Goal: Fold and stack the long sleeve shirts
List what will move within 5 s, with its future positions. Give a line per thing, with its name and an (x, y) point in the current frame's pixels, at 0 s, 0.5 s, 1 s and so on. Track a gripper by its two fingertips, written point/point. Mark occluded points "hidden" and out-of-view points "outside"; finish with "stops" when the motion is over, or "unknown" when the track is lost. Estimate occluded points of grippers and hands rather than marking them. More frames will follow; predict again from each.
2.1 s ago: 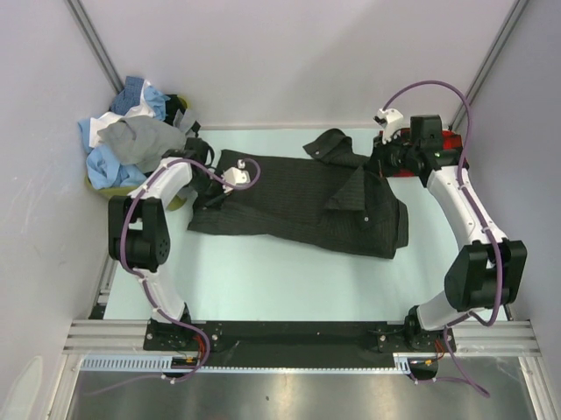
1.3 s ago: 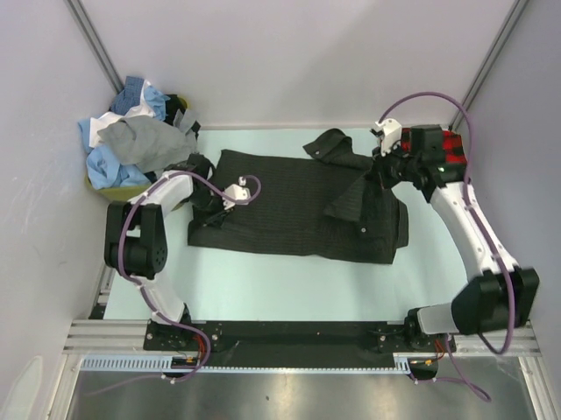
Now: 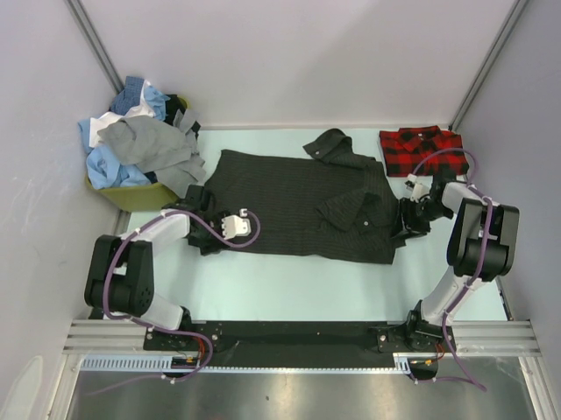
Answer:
dark pinstriped long sleeve shirt: (306, 204) (308, 213) (309, 219) stops
robot's left gripper: (216, 235)/(218, 252) (222, 258)/(222, 258) (220, 260)/(220, 278) (233, 226)/(237, 247) (234, 218)/(240, 239) (237, 170)/(251, 195) (236, 144)/(256, 165) (240, 159)/(261, 174) (298, 177)/(315, 195) (325, 175)/(332, 179) (294, 155)/(294, 155)
robot's right gripper: (391, 237)/(398, 238) (401, 240)/(401, 240) (404, 232)/(415, 230) (384, 229)/(397, 224) (389, 227)/(389, 227) (372, 178)/(372, 178) (360, 172)/(360, 172) (340, 169)/(340, 169) (338, 168)/(338, 168) (338, 163)/(338, 163) (361, 163)/(363, 172)

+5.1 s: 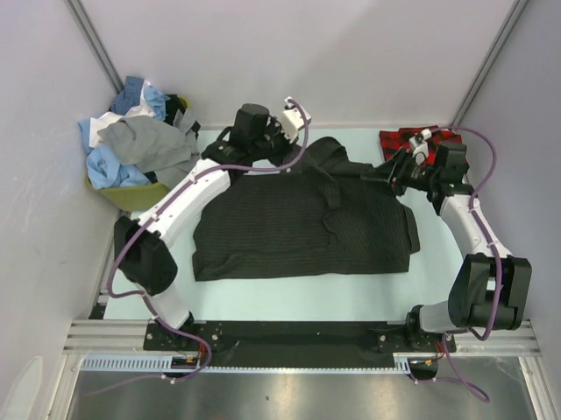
robot's left gripper: (293, 149)/(293, 149) (295, 140)/(295, 140) (289, 126)/(289, 126) (285, 169)/(285, 169) (243, 225)/(239, 234) (244, 202)/(247, 216) (239, 233)/(248, 242) (241, 237)/(247, 243) (234, 240)/(234, 240) (227, 225)/(233, 233) (208, 266)/(215, 274)
robot's right gripper: (361, 176)/(364, 182) (358, 226)/(361, 228) (363, 235)/(366, 238) (366, 237)/(370, 239) (377, 240)/(380, 241) (376, 223)/(383, 224) (379, 234)/(386, 234) (384, 240)/(391, 240) (385, 240)/(392, 240) (392, 242)/(399, 242) (383, 238)/(390, 238)

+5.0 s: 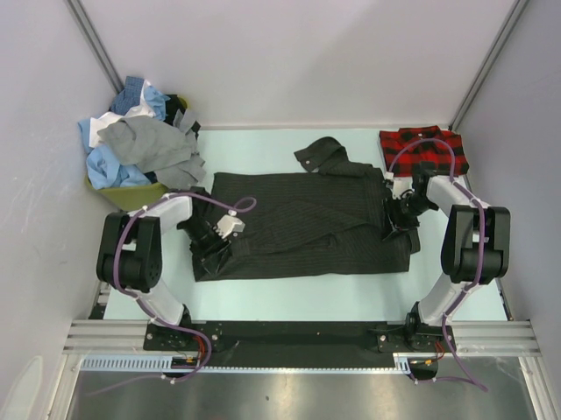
robot's left gripper: (208, 266)/(215, 274) (210, 262)/(214, 267) (211, 255)/(218, 262) (216, 258)/(216, 258) (202, 242)/(208, 247) (231, 224)/(240, 236) (257, 239)/(262, 256) (248, 247)/(249, 253) (238, 248)/(238, 248) (228, 264)/(228, 264) (232, 245)/(235, 263)
robot's right gripper: (383, 238)/(390, 238) (383, 240)/(390, 240) (385, 240)/(392, 240) (387, 243)/(394, 243) (389, 244)/(395, 244) (383, 235)/(390, 235) (385, 243)/(393, 243) (392, 250)/(399, 249) (393, 251)/(400, 250) (403, 248)/(412, 248) (410, 247)/(420, 251)

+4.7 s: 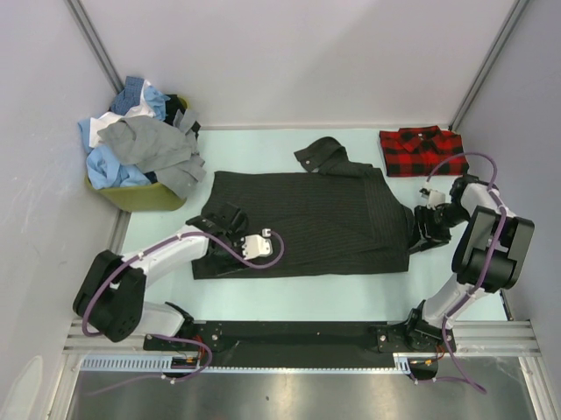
dark pinstriped long sleeve shirt: (309, 219) (309, 219) (309, 219) (314, 220) (327, 223) stops
robot's left gripper: (226, 253)/(229, 271) (232, 245)/(236, 263) (234, 241)/(238, 259) (233, 242)/(238, 260) (237, 207)/(247, 225) (240, 174)/(253, 187) (239, 176)/(252, 188) (236, 176)/(250, 187) (233, 179)/(246, 189) (231, 179)/(243, 188) (236, 173)/(244, 183)
robot's right gripper: (409, 247)/(420, 249) (407, 238)/(417, 244) (413, 238)/(416, 241) (424, 250)/(424, 250) (436, 228)/(445, 231) (387, 169)/(397, 167) (385, 163)/(393, 162) (384, 167)/(390, 166) (385, 170)/(388, 169) stops

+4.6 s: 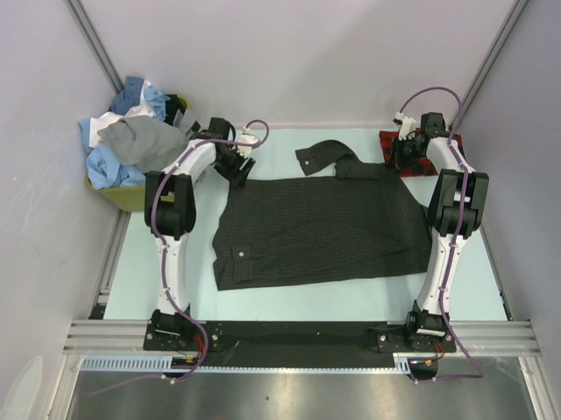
dark pinstriped long sleeve shirt: (327, 223) (327, 223) (327, 223) (328, 223) (331, 231) (332, 233) (332, 234) (332, 234) (332, 234) (331, 236) (328, 240)
robot's left gripper: (232, 177)/(243, 187) (238, 177)/(243, 183) (241, 182)/(241, 182) (236, 184)/(236, 184) (231, 203)/(231, 203) (234, 233)/(234, 234) (231, 227)/(234, 237) (227, 153)/(244, 177) (223, 158)/(243, 177) (223, 151)/(241, 165) (232, 155)/(250, 171)
robot's right gripper: (386, 169)/(386, 169) (386, 167)/(386, 167) (389, 165)/(389, 165) (400, 168)/(400, 168) (405, 188)/(405, 188) (407, 202)/(407, 202) (412, 212)/(414, 211) (372, 160)/(385, 154) (345, 152)/(358, 148) (344, 158)/(344, 158) (356, 177)/(356, 177)

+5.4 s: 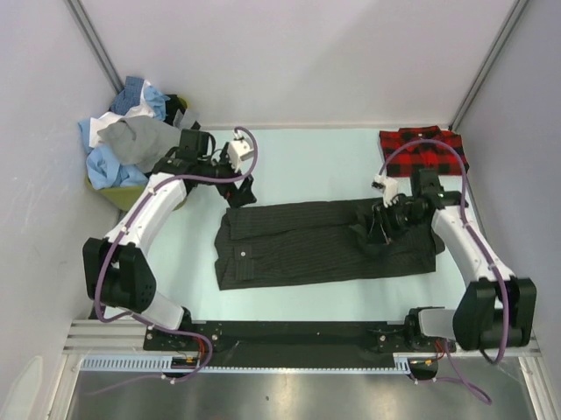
robot's left gripper: (243, 178)/(256, 199) (241, 188)/(255, 209) (238, 188)/(254, 208) (236, 186)/(252, 208) (249, 174)/(264, 196) (313, 183)/(326, 193) (332, 198)/(348, 187) (313, 203)/(330, 190) (331, 223)/(349, 207) (343, 215)/(343, 215) (357, 247)/(357, 247)
robot's right gripper: (367, 241)/(371, 240) (353, 223)/(363, 215) (353, 244)/(364, 235) (363, 231)/(363, 231) (389, 182)/(389, 182) (376, 198)/(376, 198) (352, 215)/(352, 215) (357, 212)/(357, 212) (344, 219)/(344, 219) (337, 232)/(341, 226) (421, 194)/(439, 189)

